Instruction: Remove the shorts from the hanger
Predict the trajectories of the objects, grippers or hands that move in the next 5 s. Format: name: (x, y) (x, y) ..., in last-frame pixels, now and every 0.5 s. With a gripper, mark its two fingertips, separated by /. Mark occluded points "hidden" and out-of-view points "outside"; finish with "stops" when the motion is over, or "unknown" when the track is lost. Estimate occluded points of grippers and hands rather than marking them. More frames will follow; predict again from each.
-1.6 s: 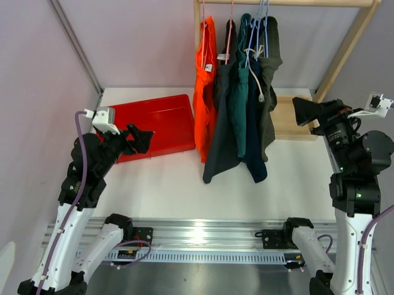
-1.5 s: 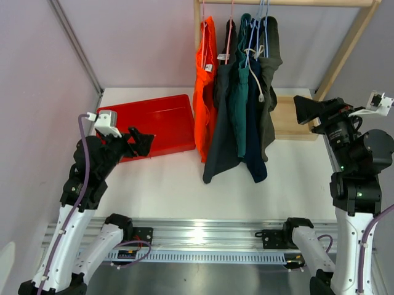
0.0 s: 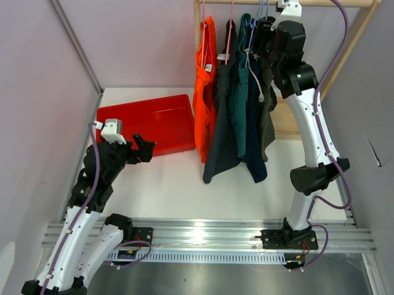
olive green shorts: (268, 89) (268, 89) (268, 89) (269, 88) (271, 87) (285, 85) (287, 102) (282, 120) (289, 126) (285, 135) (274, 148)
light blue wire hanger: (267, 31) (267, 31) (267, 31) (271, 31) (274, 30) (308, 29) (301, 47) (299, 70) (313, 82) (313, 91) (311, 103)
robot's left gripper: (133, 143)/(154, 142) (133, 143)/(154, 143) (133, 143)/(154, 143) (133, 143)/(154, 143) (134, 143)/(155, 143) (149, 137)/(170, 142) (220, 132)/(238, 152) (268, 158)/(286, 180) (280, 147)/(300, 162) (288, 179)/(288, 179) (257, 214)/(257, 214)
robot's right gripper: (255, 38)/(273, 40) (263, 41)/(281, 43) (266, 42)/(281, 44) (267, 40)/(268, 40) (271, 39)/(271, 39) (309, 36)/(309, 36) (301, 58)/(301, 58) (301, 80)/(301, 80) (313, 94)/(313, 94) (311, 95)/(311, 95) (316, 86)/(316, 86)

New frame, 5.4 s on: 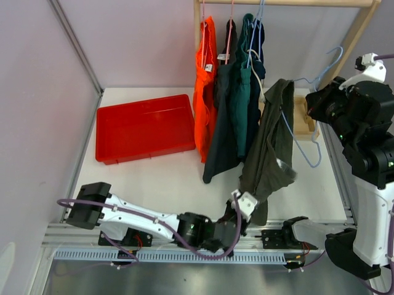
olive green shorts: (270, 151) (266, 139) (224, 158) (104, 88) (138, 95) (143, 111) (148, 121) (155, 130) stops
light blue wire hanger: (308, 111) (331, 162) (320, 118) (312, 76) (309, 69) (305, 71) (305, 69) (306, 63) (306, 53) (309, 43) (314, 34)
navy blue shorts: (254, 106) (253, 106) (250, 95) (250, 104) stops
robot's left gripper: (254, 206)/(254, 206) (262, 109)/(262, 109) (195, 97)/(195, 97) (88, 27)/(88, 27) (144, 77)/(144, 77) (137, 75)/(137, 75) (147, 97)/(148, 96) (133, 97)/(154, 92) (129, 90)/(152, 84) (131, 91)/(153, 86) (135, 92)/(157, 87)
robot's right gripper: (311, 95)/(311, 95) (340, 147)/(340, 147) (323, 100)/(323, 100) (313, 63)/(313, 63) (310, 62)/(310, 62) (308, 64)/(308, 64) (308, 62)/(308, 62) (309, 56)/(309, 56) (308, 43)/(308, 43) (321, 24)/(321, 24) (314, 31)/(314, 31)

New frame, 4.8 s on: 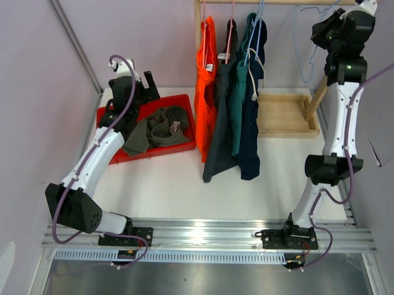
light blue wire hanger: (313, 33) (317, 37) (319, 40) (329, 44) (329, 45) (327, 45) (332, 44) stops
navy blue shorts: (252, 105) (252, 105) (252, 105) (252, 105) (253, 105) (253, 105) (253, 105) (253, 105) (253, 104) (254, 103) (263, 98)
light blue wire hanger: (260, 31) (260, 31) (260, 31) (260, 31) (261, 31) (260, 31) (260, 31) (260, 31) (261, 30) (264, 29) (280, 31)
robot's left gripper: (132, 91)/(154, 86) (137, 92)/(159, 88) (138, 93)/(161, 89) (130, 99)/(154, 96) (130, 115)/(154, 114) (133, 118)/(156, 117) (133, 118)/(156, 117) (133, 118)/(156, 117) (132, 118)/(156, 117) (132, 118)/(155, 117) (140, 120)/(162, 121)
robot's right gripper: (316, 27)/(316, 27) (315, 36)/(317, 37) (303, 36)/(325, 48) (256, 40)/(276, 44) (254, 49)/(270, 53) (259, 45)/(280, 50) (262, 42)/(282, 48) (259, 49)/(277, 54) (258, 48)/(270, 51) (258, 40)/(258, 40) (273, 37)/(273, 37)

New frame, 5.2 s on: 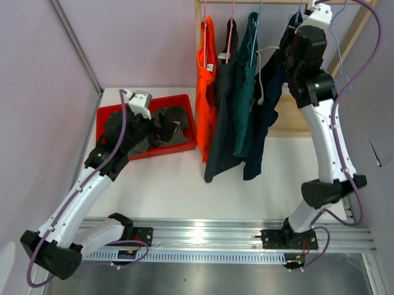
light blue wire hanger: (336, 43) (329, 44) (325, 44) stops
navy blue shorts: (271, 93) (277, 113) (278, 122) (285, 118) (265, 126) (253, 135) (211, 99) (140, 117) (134, 127) (142, 134) (142, 133)
light blue wire hanger: (294, 32) (303, 59) (306, 73) (308, 69) (303, 78) (306, 130) (312, 126) (286, 109) (281, 95) (285, 67) (296, 46)
robot's left gripper: (156, 118)/(177, 124) (239, 146)/(251, 169) (266, 153)/(282, 176) (274, 169)/(274, 169) (237, 193)/(237, 193) (258, 100)/(258, 100) (181, 38)/(181, 38) (110, 31)/(110, 31) (144, 89)/(146, 89) (137, 108)/(158, 104) (125, 117)/(148, 114)
robot's right gripper: (287, 41)/(287, 41) (290, 77)/(290, 77) (290, 86)/(290, 86) (295, 86)/(295, 86) (299, 70)/(299, 70) (302, 120)/(302, 120) (311, 115)/(311, 115) (283, 97)/(283, 97) (276, 97)/(276, 97) (289, 57)/(289, 57) (292, 42)/(292, 42)

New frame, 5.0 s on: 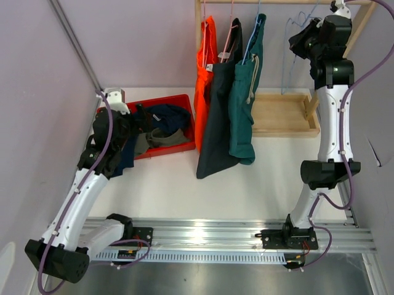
light blue wire hanger: (297, 44) (295, 41) (296, 42) (300, 42) (306, 42) (299, 41) (301, 42) (305, 43) stops
teal shorts: (244, 95) (244, 95) (244, 95) (244, 95) (244, 95) (244, 95) (245, 94) (259, 102) (258, 111) (261, 111) (250, 123)
light blue wire hanger: (252, 33) (252, 33) (252, 33) (252, 33) (252, 33) (252, 33) (255, 31) (282, 37) (276, 53) (285, 60) (280, 72)
robot's left gripper: (127, 118)/(150, 115) (129, 119)/(151, 117) (128, 119)/(151, 117) (126, 120)/(149, 116) (126, 120)/(149, 117) (126, 119)/(149, 117) (128, 119)/(150, 117) (167, 119)/(185, 130) (238, 140)/(252, 163) (259, 146)/(261, 148) (243, 188)/(243, 188)
robot's right gripper: (292, 40)/(292, 40) (294, 38)/(295, 39) (306, 35)/(328, 48) (248, 34)/(271, 41) (236, 46)/(256, 51) (243, 46)/(250, 48) (248, 47)/(248, 47) (278, 41)/(278, 41) (260, 71)/(260, 71) (270, 78)/(270, 78) (268, 76)/(268, 76)

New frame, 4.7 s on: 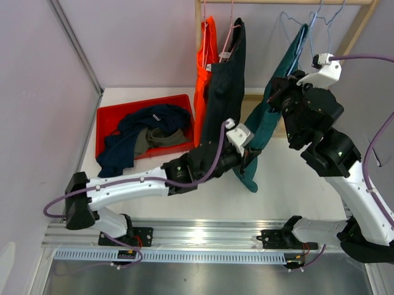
teal shorts: (266, 112) (235, 134) (234, 114) (171, 94) (126, 111) (135, 128) (138, 130) stops
light blue wire hanger: (295, 61) (265, 83) (274, 93) (274, 98) (259, 92) (267, 79) (275, 55) (273, 43) (282, 44) stops
robot's left gripper: (261, 151)/(261, 151) (230, 191)/(230, 191) (216, 71)/(216, 71) (122, 33)/(122, 33) (105, 40)/(105, 40) (116, 90)/(136, 84) (115, 106)/(137, 99) (119, 120)/(141, 114) stops
robot's right gripper: (275, 78)/(275, 78) (271, 79)/(271, 79) (273, 96)/(273, 96) (275, 102)/(275, 102) (259, 97)/(259, 97) (267, 84)/(267, 84) (279, 47)/(279, 47) (273, 42)/(273, 42) (264, 47)/(285, 54) (269, 33)/(296, 42) (212, 45)/(236, 48)

